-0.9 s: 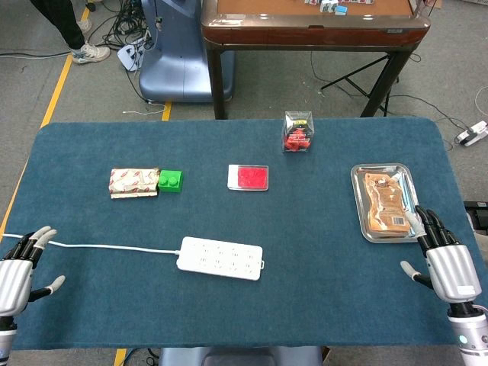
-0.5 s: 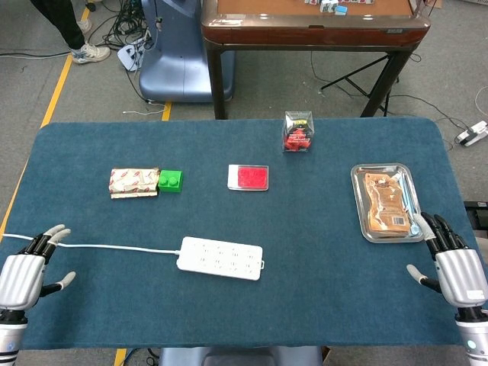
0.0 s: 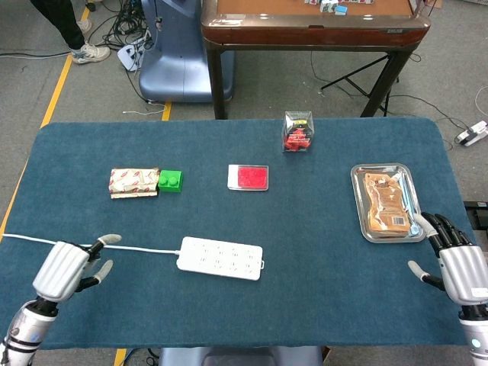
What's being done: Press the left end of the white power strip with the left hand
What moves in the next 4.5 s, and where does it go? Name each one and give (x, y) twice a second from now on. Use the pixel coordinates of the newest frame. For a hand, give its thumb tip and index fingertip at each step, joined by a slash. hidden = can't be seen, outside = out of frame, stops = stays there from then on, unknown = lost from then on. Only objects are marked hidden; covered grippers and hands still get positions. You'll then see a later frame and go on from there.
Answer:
left robot hand: (111, 262)/(120, 238) (165, 261)/(181, 247) (177, 264)/(194, 251) (180, 267)/(195, 253) (178, 268)/(191, 253) (178, 267)/(191, 253) (178, 267)/(191, 253) (176, 264)/(190, 251) (149, 257)/(162, 239) (114, 251)/(125, 226)
right robot hand: (409, 262)/(414, 214) (409, 257)/(413, 211) (407, 255)/(409, 209) stops

